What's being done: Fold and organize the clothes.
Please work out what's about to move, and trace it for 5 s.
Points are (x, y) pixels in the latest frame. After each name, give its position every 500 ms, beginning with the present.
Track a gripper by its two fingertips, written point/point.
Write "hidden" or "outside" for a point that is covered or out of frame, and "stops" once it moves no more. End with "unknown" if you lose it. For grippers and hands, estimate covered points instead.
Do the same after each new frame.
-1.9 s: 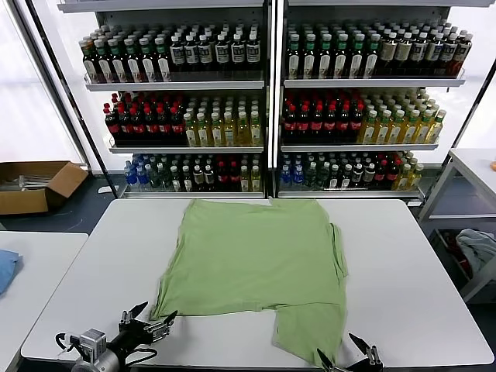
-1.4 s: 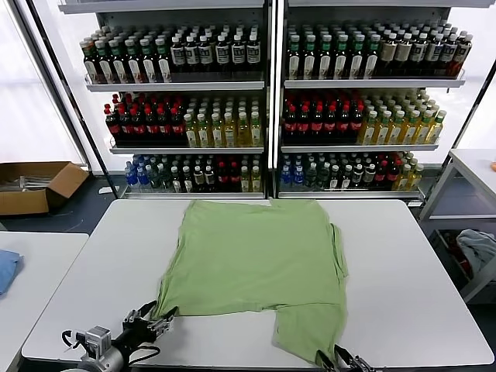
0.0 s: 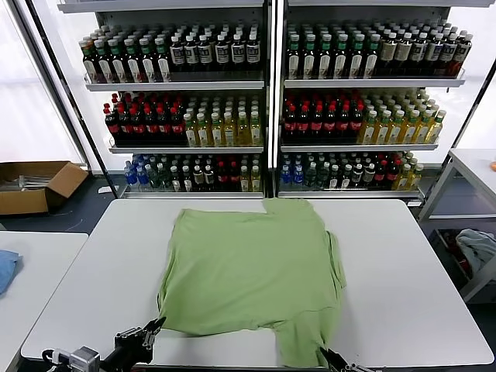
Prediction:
green polo shirt: (257, 276) (255, 269) (253, 257) (253, 249) (253, 249) (253, 249) (253, 249) (254, 252) (253, 261) (250, 277) (247, 293)
robot's left gripper: (162, 317)/(164, 318) (160, 305)/(162, 305) (160, 277)/(161, 278) (166, 264)/(170, 265) (151, 263)/(172, 267) (154, 272)/(182, 276) (162, 277)/(181, 279) (166, 279)/(170, 280) (163, 284)/(164, 284) (150, 303)/(152, 303) (141, 327)/(147, 328)
robot's right gripper: (324, 342)/(322, 343) (331, 295)/(329, 296) (332, 250)/(330, 250) (323, 236)/(318, 237) (346, 254)/(324, 259) (339, 275)/(316, 280) (328, 282)/(322, 283) (333, 288)/(331, 288) (335, 300)/(333, 300) (339, 327)/(337, 327) (349, 322)/(337, 325)

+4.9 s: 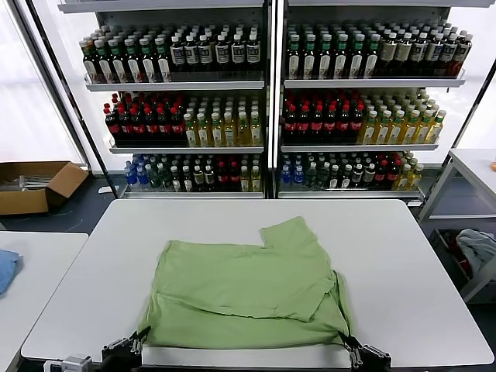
green polo shirt: (247, 293) (247, 293) (247, 293) (247, 293) (247, 293) (246, 292) (245, 291) (243, 288) (241, 291) (241, 305) (242, 308)
robot's left gripper: (145, 327)/(148, 328) (119, 308)/(142, 311) (133, 268)/(161, 276) (144, 241)/(169, 247) (154, 235)/(178, 239) (165, 243)/(185, 247) (174, 246)/(179, 248) (172, 236)/(173, 236) (163, 240)/(165, 240) (158, 276)/(160, 277) (136, 280)/(155, 286)
robot's right gripper: (345, 327)/(337, 330) (368, 279)/(342, 285) (340, 234)/(316, 240) (316, 219)/(295, 225) (310, 221)/(288, 226) (304, 227)/(293, 230) (297, 223)/(296, 224) (300, 217)/(299, 217) (317, 242)/(316, 242) (333, 283)/(330, 284) (376, 279)/(354, 281)

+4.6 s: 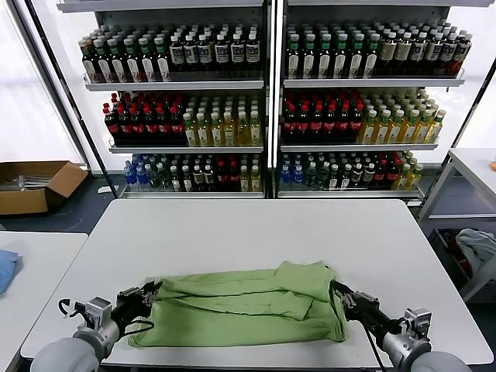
green polo shirt: (242, 308) (242, 308) (242, 308) (242, 308) (231, 306) (200, 300) (162, 292) (171, 294) (181, 298) (185, 299) (187, 300)
robot's left gripper: (156, 281)/(160, 283) (131, 278)/(154, 283) (127, 292)/(159, 289) (142, 303)/(163, 300) (151, 301)/(154, 301) (80, 274)/(82, 273) (78, 236)/(80, 237) (139, 243)/(141, 243) (189, 267)/(191, 267) (215, 287)/(231, 286) (175, 270)/(204, 268)
robot's right gripper: (338, 286)/(331, 288) (387, 279)/(361, 280) (414, 282)/(381, 282) (420, 280)/(386, 280) (425, 276)/(391, 277) (422, 273)/(388, 273) (416, 272)/(383, 273) (416, 280)/(382, 281) (417, 284)/(383, 284) (417, 286)/(383, 287) (412, 286)/(379, 287)

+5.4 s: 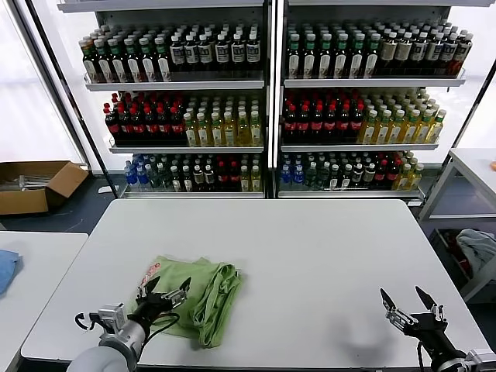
green polo shirt: (187, 300) (187, 300) (192, 301) (192, 301) (193, 301) (195, 301) (198, 301) (180, 300) (129, 293) (71, 284) (146, 291)
robot's left gripper: (160, 276)/(189, 277) (185, 288)/(215, 294) (202, 290)/(232, 296) (151, 272)/(181, 273) (140, 279)/(168, 278) (150, 287)/(174, 285) (162, 287)/(169, 286) (148, 283)/(150, 283) (62, 280)/(65, 280) (42, 251)/(45, 251) (179, 276)/(181, 276)
robot's right gripper: (415, 288)/(381, 288) (421, 284)/(387, 285) (424, 285)/(389, 285) (418, 286)/(384, 286) (419, 287)/(385, 287) (419, 286)/(385, 287) (419, 287)/(385, 287) (416, 280)/(382, 280) (411, 277)/(378, 277) (413, 277)/(379, 277) (419, 280)/(383, 280)

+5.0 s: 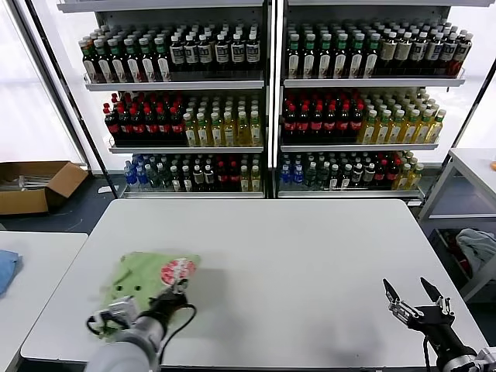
green polo shirt: (146, 291) (186, 295) (199, 295) (201, 295) (204, 298) (232, 300) (276, 297) (284, 296) stops
robot's left gripper: (179, 276)/(181, 276) (229, 276)/(235, 274) (225, 268)/(246, 262) (170, 253)/(197, 248) (155, 257)/(183, 252) (154, 257)/(182, 252) (159, 256)/(186, 250) (160, 259)/(187, 253) (157, 262)/(184, 256) stops
robot's right gripper: (419, 280)/(383, 280) (407, 280)/(371, 282) (351, 275)/(321, 279) (268, 278)/(243, 286) (235, 291)/(225, 296) (269, 297)/(267, 299) (329, 289)/(320, 294) (340, 269)/(314, 280) (323, 290)/(296, 300) (308, 275)/(279, 283) (302, 273)/(274, 281)

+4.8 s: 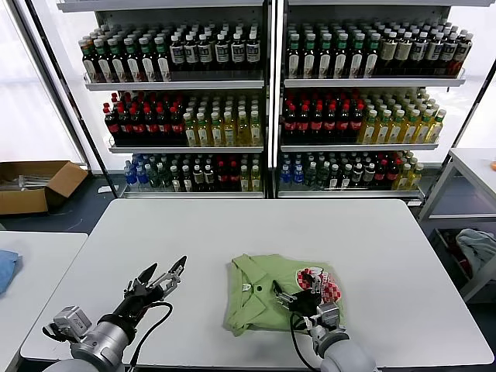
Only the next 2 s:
robot's left gripper: (157, 265)/(185, 258) (158, 264)/(185, 258) (151, 264)/(179, 259) (142, 263)/(170, 259) (120, 255)/(152, 256)
robot's right gripper: (303, 273)/(275, 281) (309, 257)/(280, 264) (347, 243)/(316, 248) (383, 249)/(352, 252) (403, 259)/(371, 262)

